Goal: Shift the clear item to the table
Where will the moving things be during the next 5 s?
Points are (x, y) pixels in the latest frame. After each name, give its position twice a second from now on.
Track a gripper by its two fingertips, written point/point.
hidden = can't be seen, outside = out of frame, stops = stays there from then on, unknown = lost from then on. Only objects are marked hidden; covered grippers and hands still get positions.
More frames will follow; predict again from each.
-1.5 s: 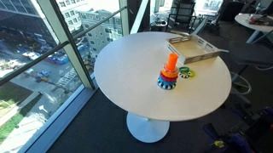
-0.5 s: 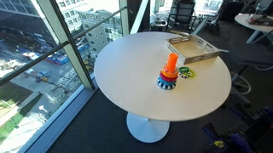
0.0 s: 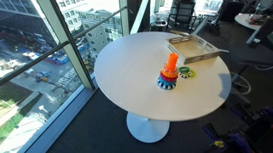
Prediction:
gripper: (258, 42)/(252, 48) (241, 39)/(234, 47) (229, 43)/(222, 52) (229, 44)/(221, 53) (219, 47)/(212, 56) (204, 55)/(198, 64) (192, 58)/(186, 68) (186, 61)/(180, 70) (180, 64)/(174, 73) (176, 64)/(170, 73) (173, 65)/(166, 74)

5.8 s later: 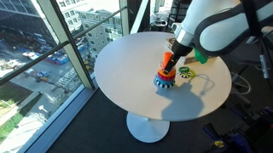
clear plastic ring: (167, 67) (171, 60) (176, 50) (186, 44) (193, 49) (195, 60) (190, 64) (185, 66) (183, 69) stops
gripper: (172, 65)/(166, 74) (176, 59)/(169, 69) (181, 50)/(173, 59) (191, 42)/(183, 49) (202, 48)/(193, 54) (202, 60)/(193, 67) (196, 62)/(187, 68) (190, 63)/(181, 69) (188, 67)/(180, 73) (189, 68)/(180, 74) (190, 68)/(182, 74)

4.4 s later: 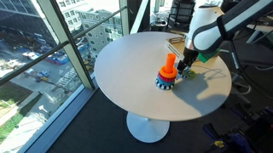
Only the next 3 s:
gripper: (189, 68)/(180, 74) (190, 68)/(181, 74) (195, 65)/(187, 72) (206, 58)/(197, 65) (219, 48)/(209, 55) (228, 37)/(216, 45) (233, 32)/(221, 41)

